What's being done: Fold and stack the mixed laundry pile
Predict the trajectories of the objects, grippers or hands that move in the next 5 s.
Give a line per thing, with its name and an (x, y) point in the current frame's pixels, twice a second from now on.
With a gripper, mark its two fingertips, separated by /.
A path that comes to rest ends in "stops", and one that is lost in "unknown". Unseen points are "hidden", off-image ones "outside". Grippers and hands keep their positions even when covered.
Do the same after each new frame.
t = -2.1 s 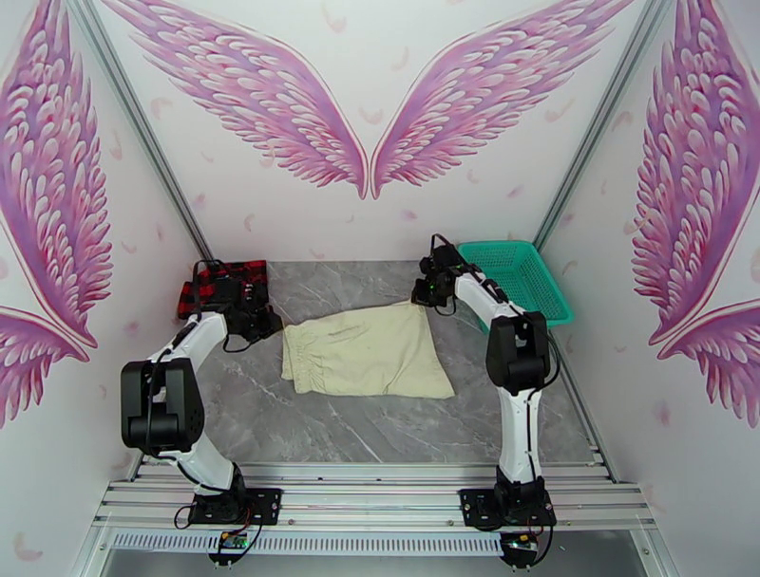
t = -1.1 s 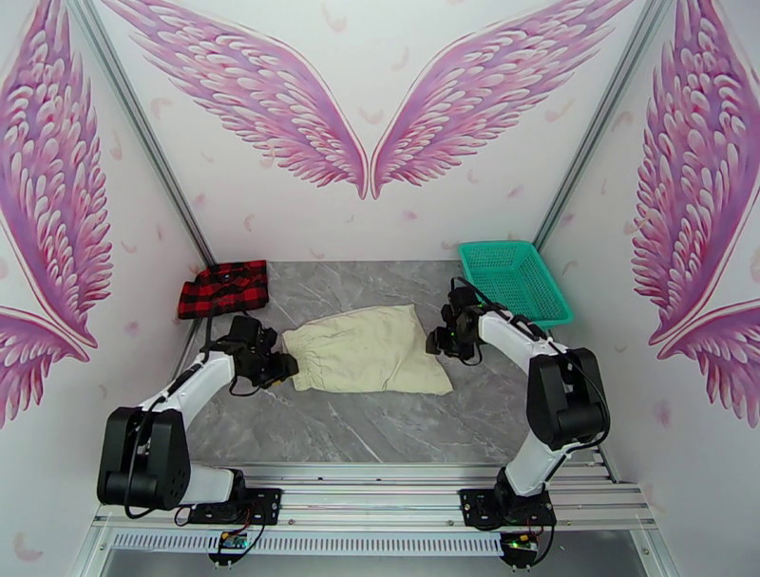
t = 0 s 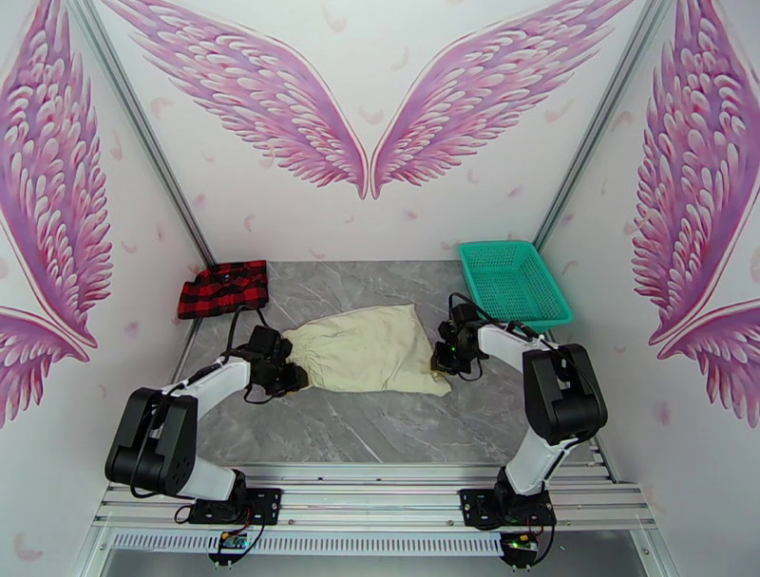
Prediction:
left gripper: (297, 391)/(304, 379) (302, 387)/(305, 382) (294, 383)/(298, 379) (285, 382)/(291, 376) (267, 385)/(282, 369) (248, 373)/(266, 354) (243, 369)/(262, 349) (251, 368)/(269, 346) (269, 370)/(283, 344) (286, 372)/(297, 342) (294, 372)/(303, 343)
right gripper: (431, 364)/(437, 378) (432, 370)/(436, 375) (435, 369)/(438, 373) (440, 360)/(444, 366) (419, 357)/(429, 370) (342, 354)/(351, 368) (304, 369)/(315, 384) (292, 373)/(302, 386) (298, 370)/(305, 379) (304, 367)/(308, 372) (305, 365)/(309, 370)

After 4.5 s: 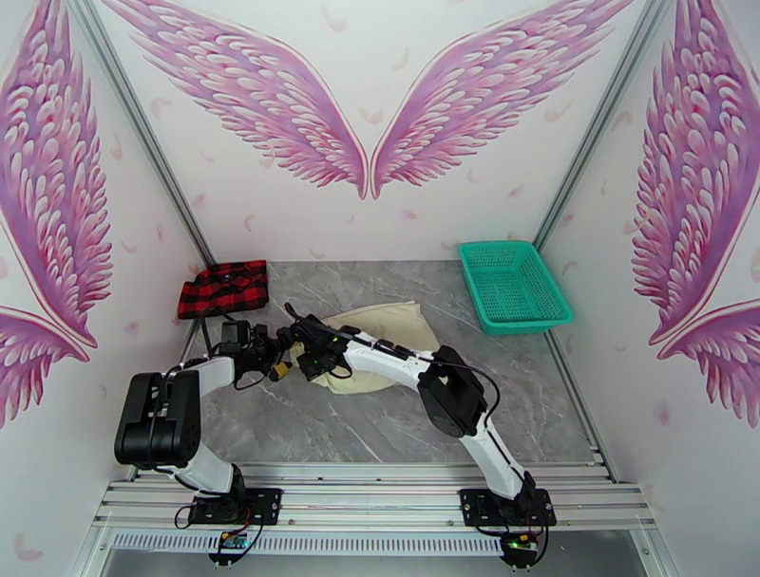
pale yellow shorts: (372, 351) (373, 351) (373, 351) (368, 354) (361, 357) (355, 358) (349, 357) (347, 364) (357, 370) (370, 372) (380, 374)
left gripper: (286, 372)/(297, 342) (294, 372)/(303, 343) (300, 360)/(304, 350) (298, 350)/(301, 345) (295, 340)/(297, 336) (293, 333)/(296, 330) (297, 329)/(299, 325) (307, 332)/(310, 329) (325, 339)/(328, 335) (344, 343)/(348, 339) (362, 344)/(366, 341)
right gripper: (304, 367)/(308, 372) (305, 365)/(309, 370) (304, 366)/(309, 372) (314, 359)/(320, 366) (327, 348)/(335, 359) (339, 346)/(347, 358) (348, 355)/(356, 368) (342, 363)/(351, 376) (373, 358)/(382, 370) (404, 358)/(412, 369) (419, 367)/(426, 378)

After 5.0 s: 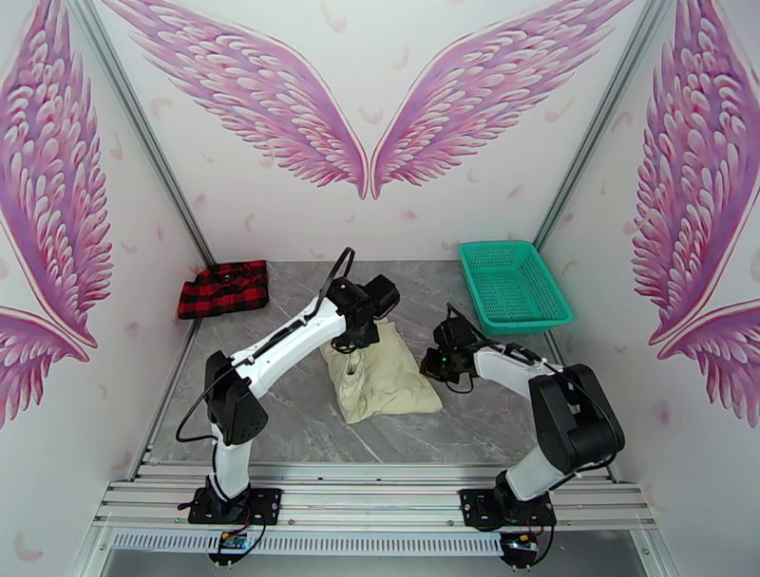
pale yellow shorts: (380, 374) (384, 374) (387, 374) (386, 373) (386, 373) (386, 373) (386, 373) (386, 372) (386, 370) (386, 369) (372, 359)
left gripper: (362, 344)/(366, 341) (384, 346)/(387, 342) (399, 345)/(407, 341) (394, 343)/(411, 335) (343, 359)/(359, 347) (306, 359)/(324, 345) (285, 378)/(307, 358) (288, 382)/(310, 360) (319, 389)/(334, 361) (346, 385)/(355, 364) (348, 360)/(353, 349)
right gripper: (419, 367)/(426, 378) (417, 367)/(425, 378) (420, 364)/(429, 377) (431, 355)/(442, 368) (397, 357)/(408, 370) (373, 372)/(386, 386) (357, 407)/(369, 418) (361, 414)/(370, 421) (366, 408)/(372, 413) (368, 404)/(374, 410) (376, 397)/(385, 403)

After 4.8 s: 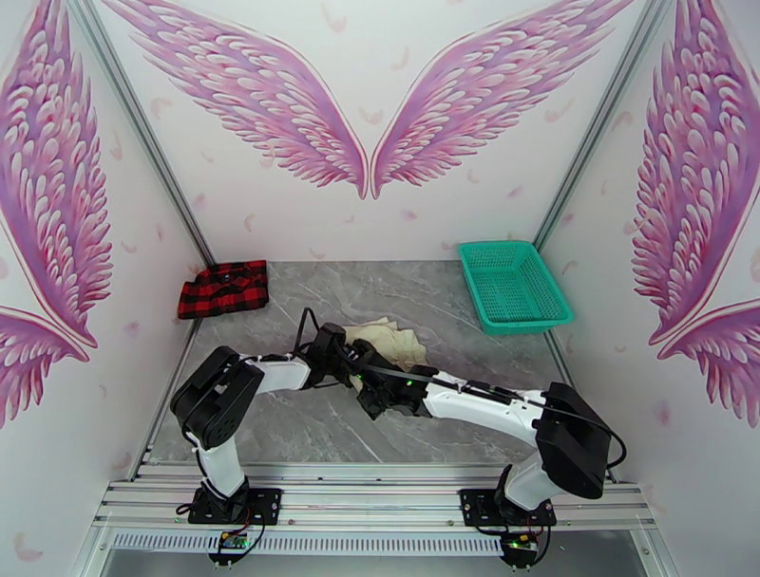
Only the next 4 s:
pale yellow shorts: (387, 369) (350, 344) (314, 319) (277, 294) (239, 283) (231, 292) stops
left gripper: (360, 374)/(365, 362) (331, 338)/(334, 329) (301, 303)/(304, 296) (272, 267)/(274, 264) (222, 266)/(224, 262) (210, 282)/(213, 275) (214, 285)/(221, 274) (235, 311)/(249, 306) (252, 331)/(272, 331)
right gripper: (368, 404)/(375, 411) (388, 387)/(400, 391) (409, 370)/(424, 370) (429, 353)/(449, 350) (427, 345)/(447, 343) (439, 343)/(460, 341) (464, 345)/(487, 344) (466, 341)/(491, 340) (468, 337)/(494, 337)

